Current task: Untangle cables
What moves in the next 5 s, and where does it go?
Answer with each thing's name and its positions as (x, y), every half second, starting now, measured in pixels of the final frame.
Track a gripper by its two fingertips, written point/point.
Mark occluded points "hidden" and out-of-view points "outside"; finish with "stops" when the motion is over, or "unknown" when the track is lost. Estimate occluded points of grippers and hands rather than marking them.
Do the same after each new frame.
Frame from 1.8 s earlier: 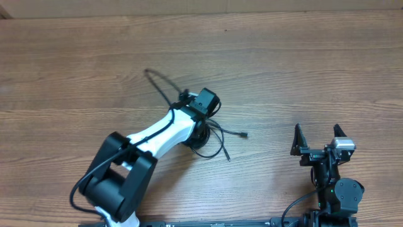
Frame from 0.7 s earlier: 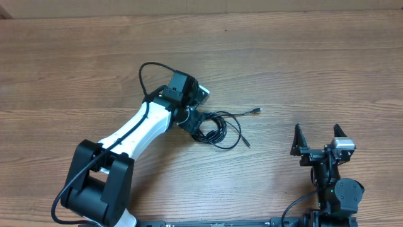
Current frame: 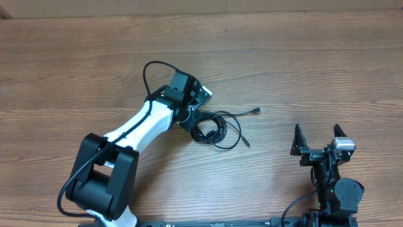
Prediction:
coiled black cable bundle: (215, 128) (215, 128) (213, 129) (213, 115) (205, 113) (204, 112) (210, 122) (212, 124) stops
robot's left gripper: (188, 112)/(198, 121) (189, 117)/(197, 122) (193, 120)/(194, 121) (194, 110)/(194, 110) (186, 123)/(187, 123) (193, 125)/(193, 125) (178, 133)/(197, 115) (170, 124)/(193, 114) (187, 112)/(214, 118) (209, 117)/(237, 117) (212, 126)/(236, 125)

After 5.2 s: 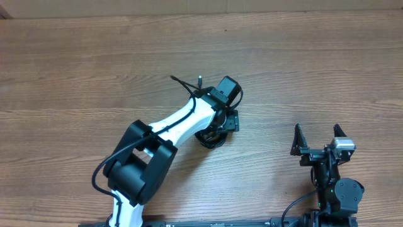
coiled black cable bundle: (213, 125) (213, 109) (212, 94) (213, 98) (213, 103) (208, 118) (206, 132) (209, 137) stops
robot's left gripper: (215, 129)/(233, 127) (225, 124)/(227, 123) (225, 87)/(226, 86) (225, 87)/(225, 86) (227, 93)/(227, 92) (219, 91)/(219, 90) (206, 115)/(216, 87) (192, 100)/(221, 94) (202, 98)/(222, 99) (205, 117)/(223, 110) (217, 118)/(230, 110)
robot's right gripper: (299, 125)/(333, 125) (299, 125)/(333, 125) (299, 125)/(333, 125) (299, 125)/(333, 125) (299, 125)/(334, 124) (272, 142)/(283, 136) (269, 145)/(276, 140) (269, 145)/(277, 140) (270, 138)/(279, 141) (270, 134)/(279, 143) (270, 134)/(279, 143)

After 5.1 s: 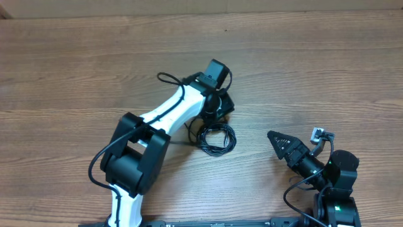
coiled black cable bundle: (210, 137) (212, 131) (205, 120) (198, 127) (198, 127) (198, 127) (198, 127) (200, 128) (201, 127) (202, 125) (205, 124)
robot's left gripper: (224, 116)/(231, 111) (218, 105)/(218, 104) (194, 88)/(194, 88) (160, 107)/(161, 107) (171, 107)/(189, 96) (175, 137)/(197, 128) (173, 151)/(185, 132) (183, 148)/(186, 137) (186, 144)/(186, 144) (186, 113)/(186, 113) (195, 117)/(195, 117)
robot's right gripper: (270, 134)/(279, 143) (269, 135)/(278, 145) (268, 137)/(278, 147) (268, 139)/(277, 150) (268, 139)/(277, 150) (270, 139)/(280, 151) (268, 143)/(280, 154) (267, 144)/(280, 154) (267, 145)/(280, 154) (263, 144)/(273, 152) (257, 149)/(260, 162)

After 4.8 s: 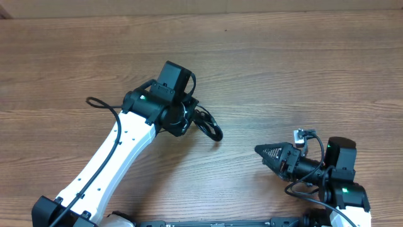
coiled black cable bundle: (203, 124) (209, 124) (216, 128) (218, 133) (216, 133) (218, 134) (221, 132) (224, 129) (229, 133) (235, 138) (233, 137)
robot's left gripper: (192, 116)/(193, 116) (198, 118)/(198, 118) (205, 122)/(205, 121) (207, 128)/(207, 128) (198, 110)/(198, 109) (209, 106)/(209, 106) (186, 110)/(208, 98) (198, 119)/(215, 99) (206, 125)/(222, 114) (211, 134)/(227, 145) (214, 130)/(224, 149)
robot's right gripper: (256, 150)/(262, 159) (257, 144)/(259, 164) (240, 138)/(243, 161) (237, 138)/(237, 139) (235, 137)/(235, 137) (235, 140)/(235, 140) (243, 144)/(243, 144) (248, 127)/(249, 129) (248, 137)/(248, 137) (249, 145)/(249, 145) (245, 140)/(245, 140)

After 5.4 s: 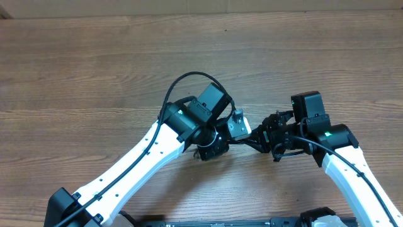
coiled black cable bundle: (227, 139) (216, 131) (206, 124) (206, 123) (208, 125) (216, 124) (222, 124) (216, 117) (210, 109) (204, 105) (205, 106)
robot's left gripper: (222, 143)/(223, 145) (223, 136)/(224, 137) (210, 120)/(211, 120) (215, 122)/(215, 122) (216, 123)/(216, 124) (220, 121)/(220, 121) (228, 121)/(228, 121) (211, 104)/(211, 104) (190, 92)/(191, 92) (187, 90)/(188, 90) (191, 94)/(191, 94)
robot's right gripper: (241, 140)/(242, 140) (246, 135)/(247, 136) (245, 125)/(251, 132) (233, 115)/(238, 124) (222, 122)/(226, 129) (228, 123)/(232, 131) (229, 120)/(231, 125) (245, 134)/(245, 134) (263, 131)/(265, 133) (271, 119)/(286, 135) (235, 110)/(254, 117)

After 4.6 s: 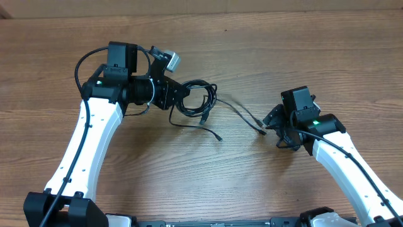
coiled black cable bundle: (203, 104) (205, 107) (209, 109) (210, 111) (210, 111) (212, 109) (214, 109) (215, 113) (216, 113) stops
robot's left gripper: (188, 92)/(188, 92) (192, 94)/(192, 94) (197, 95)/(197, 95) (201, 96)/(201, 96) (169, 90)/(193, 87) (170, 105)/(191, 87) (182, 99)/(196, 89) (189, 92)/(197, 86) (194, 96)/(200, 92) (203, 100)/(205, 98) (205, 98)/(207, 96)
robot's right gripper: (270, 119)/(287, 135) (231, 111)/(249, 115) (223, 109)/(236, 109) (221, 100)/(223, 99) (217, 103)/(217, 103) (221, 97)/(221, 97) (221, 98)/(221, 98) (222, 102)/(222, 102) stops

